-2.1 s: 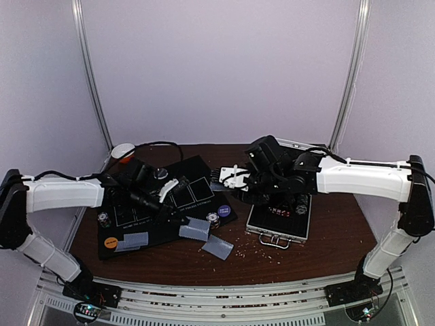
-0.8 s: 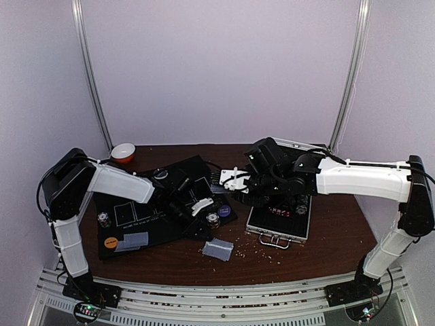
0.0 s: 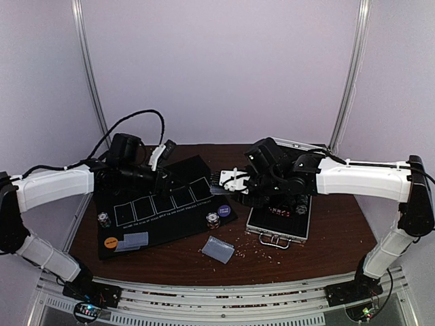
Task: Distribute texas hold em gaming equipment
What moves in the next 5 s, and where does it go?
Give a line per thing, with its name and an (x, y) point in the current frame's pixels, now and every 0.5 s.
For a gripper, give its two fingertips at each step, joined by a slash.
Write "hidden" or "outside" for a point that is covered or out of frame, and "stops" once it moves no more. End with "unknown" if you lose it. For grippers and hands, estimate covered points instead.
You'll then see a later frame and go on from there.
diamond number card: hidden hidden (212, 192) (208, 192) (207, 190) (191, 176) (160, 161) hidden hidden hidden hidden
left gripper: (190, 182)/(186, 188) (204, 176)/(202, 184) (208, 177)/(206, 184) (205, 179)/(204, 181) (202, 178)/(202, 180) (184, 167)/(184, 169) (141, 165)/(140, 167) (114, 202)/(115, 204) (116, 216)/(117, 218) (117, 220)/(118, 224) (116, 221)/(118, 227)

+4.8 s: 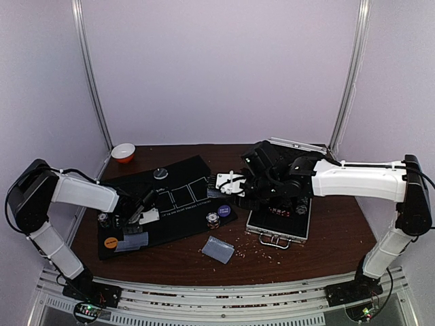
red face card: hidden hidden hidden hidden hidden hidden (213, 192) (210, 188) (193, 173) hidden hidden
left gripper: (116, 221)/(118, 226) (115, 221)/(118, 228) (117, 201)/(122, 206) (177, 180)/(178, 186) (206, 174)/(205, 180) (212, 178)/(211, 186) (210, 182)/(209, 187) (204, 182)/(203, 184) (185, 169)/(184, 171) (137, 185)/(138, 187) (133, 209)/(134, 211)

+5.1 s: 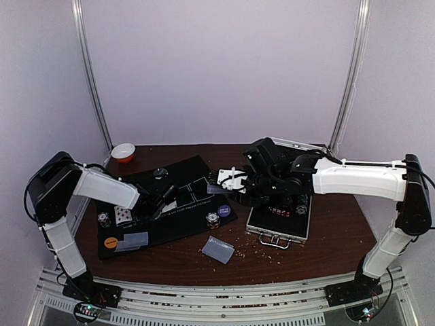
left gripper: (139, 215)/(139, 217) (137, 215)/(139, 219) (136, 213)/(139, 219) (160, 193)/(164, 199) (206, 175)/(202, 182) (215, 179)/(213, 187) (212, 184)/(212, 186) (209, 184)/(208, 186) (202, 181)/(202, 183) (171, 180)/(170, 182) (132, 185)/(133, 187)

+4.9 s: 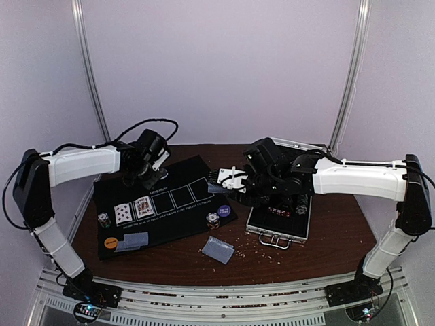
blue-backed playing card: hidden hidden hidden hidden hidden hidden hidden (219, 188) (215, 188) (199, 178) (183, 189)
left gripper: (129, 183)/(130, 185) (157, 204)/(157, 206) (156, 208)/(158, 211) (154, 207)/(158, 212) (169, 199)/(172, 206) (190, 190)/(190, 197) (210, 180)/(209, 188) (212, 181)/(211, 183) (207, 182)/(206, 184) (188, 172)/(187, 174) (174, 181)/(175, 182)

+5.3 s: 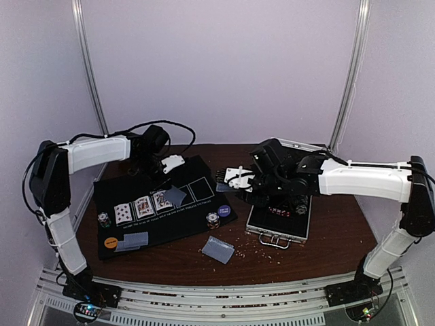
blue-backed playing card: (174, 196) (182, 195) (184, 196) (183, 197) (182, 199) (180, 197) stops
left gripper: (167, 186)/(168, 187) (175, 187)/(176, 189) (177, 189)/(179, 191) (177, 192)/(179, 193) (176, 194)/(178, 196) (174, 194)/(180, 195) (174, 193)/(184, 193) (174, 192)/(185, 191) (175, 187)/(187, 184) (185, 149)/(196, 154) (210, 156)/(210, 164)

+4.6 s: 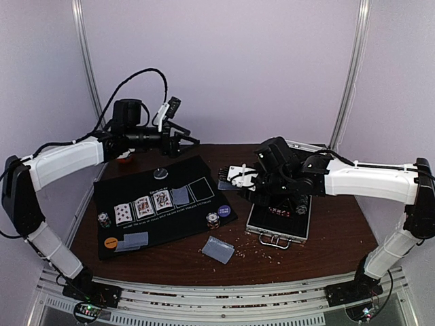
blue-backed playing card: hidden hidden hidden hidden (224, 185) (217, 182) (194, 171) (193, 184) (201, 193) stops
left gripper: (190, 132)/(199, 142) (218, 166)/(215, 173) (225, 170)/(222, 179) (222, 174)/(220, 180) (220, 178)/(219, 181) (210, 177)/(209, 179) (188, 164)/(187, 166) (187, 177)/(188, 179) (194, 187)/(195, 189) (193, 188)/(198, 188) (193, 188)/(201, 188)

